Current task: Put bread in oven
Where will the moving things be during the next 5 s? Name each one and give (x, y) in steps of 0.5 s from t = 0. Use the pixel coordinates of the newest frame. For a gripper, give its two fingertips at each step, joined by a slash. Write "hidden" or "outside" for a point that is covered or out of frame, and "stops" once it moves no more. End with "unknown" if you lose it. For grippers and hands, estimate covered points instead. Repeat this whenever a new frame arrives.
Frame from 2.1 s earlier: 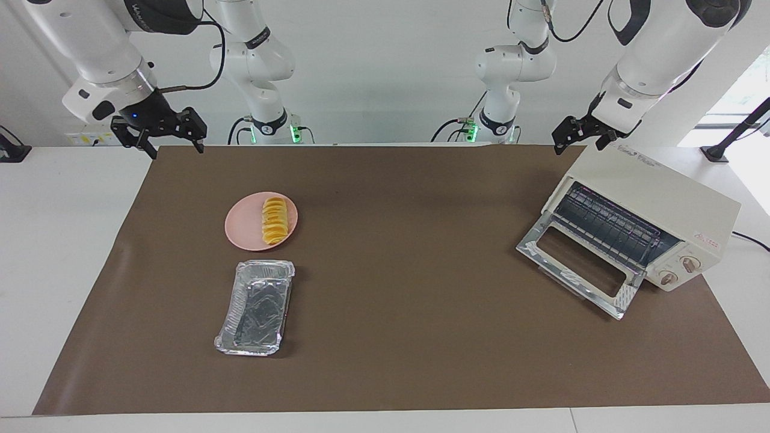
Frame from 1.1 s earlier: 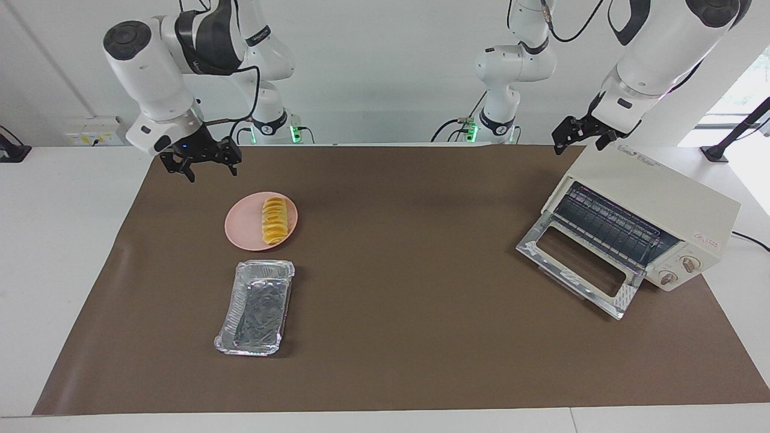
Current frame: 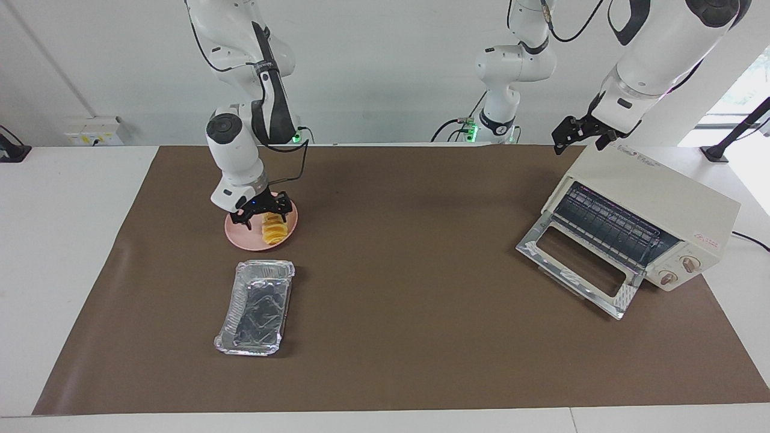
yellow ridged bread: (276, 220) (276, 220) (276, 220) (265, 219) (247, 258) (252, 296) (261, 313) (265, 318) (265, 318) (265, 316) (267, 310)
robot's right gripper: (251, 228)/(283, 221) (258, 230)/(287, 223) (269, 231)/(278, 229) (261, 224)/(265, 223) (242, 259)/(247, 257) (247, 308)/(252, 307) (253, 320)/(259, 320) (231, 317)/(266, 313) (206, 312)/(245, 307) (214, 317)/(248, 313) (233, 317)/(238, 316)

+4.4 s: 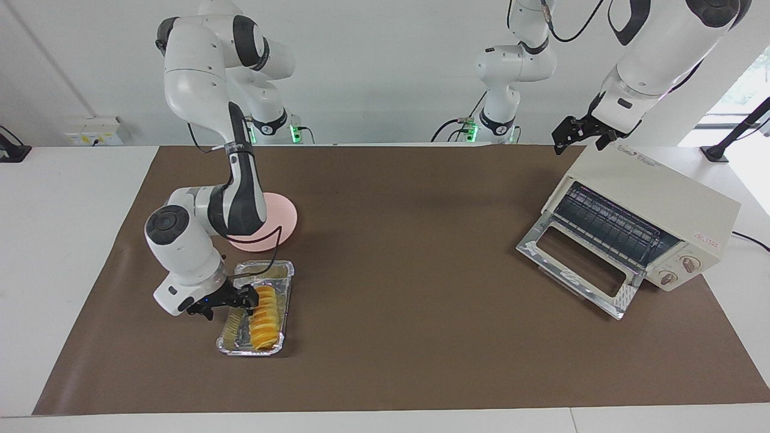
yellow ridged bread: (265, 318) (267, 311) (269, 304) (313, 286) (383, 267) (416, 267) (412, 267) stops
aluminium foil tray: (257, 308) (260, 302) (263, 296) (308, 277) (380, 257) (415, 257) (411, 259) stops
robot's left gripper: (560, 151)/(599, 146) (560, 151)/(599, 146) (560, 151)/(599, 146) (560, 151)/(599, 146) (560, 151)/(599, 146) (560, 151)/(599, 146) (558, 144)/(597, 140) (561, 114)/(601, 110) (554, 125)/(594, 120) (447, 186)/(487, 184) (372, 248)/(408, 245)
robot's right gripper: (211, 317)/(248, 312) (230, 317)/(240, 316) (234, 313)/(235, 313) (267, 289)/(267, 289) (366, 262)/(366, 262) (391, 267)/(392, 267) (384, 267)/(385, 267) (365, 264)/(391, 265) (305, 266)/(340, 271) (215, 251)/(252, 251) (163, 212)/(206, 206)

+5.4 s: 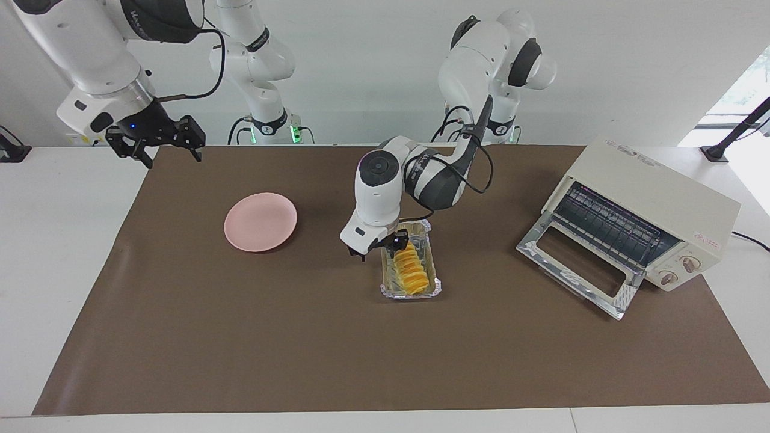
yellow ridged bread: (409, 267) (411, 265) (414, 264) (469, 255) (532, 245) (593, 236) (600, 231) (612, 236) (615, 231) stops
aluminium foil tray: (408, 259) (411, 257) (415, 255) (469, 247) (532, 238) (592, 230) (598, 226) (609, 230) stops
robot's left gripper: (363, 260)/(392, 257) (378, 265)/(390, 263) (386, 261)/(387, 261) (443, 249)/(444, 249) (556, 262)/(556, 261) (578, 247)/(579, 246) (586, 243)/(586, 242) (600, 251)/(600, 250) (597, 240)/(598, 240) (601, 234)/(601, 234) (597, 244)/(617, 224)

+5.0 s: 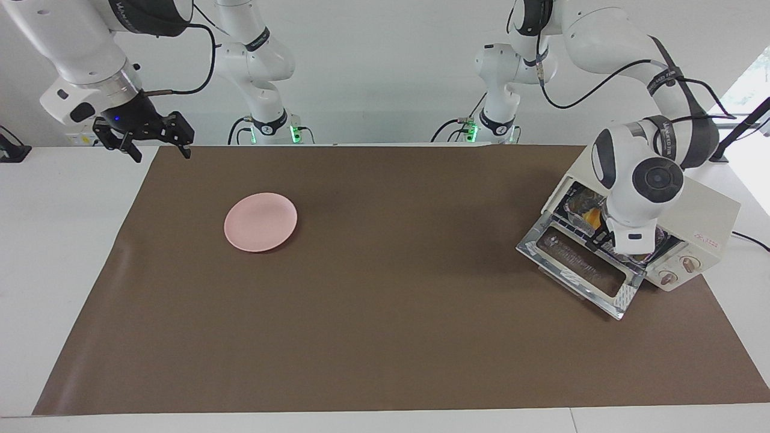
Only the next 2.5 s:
robot's left gripper: (598, 244)/(618, 224) (597, 234)/(625, 212) (577, 181)/(618, 173) (577, 164)/(617, 159) (560, 157)/(599, 154) (559, 162)/(597, 158)

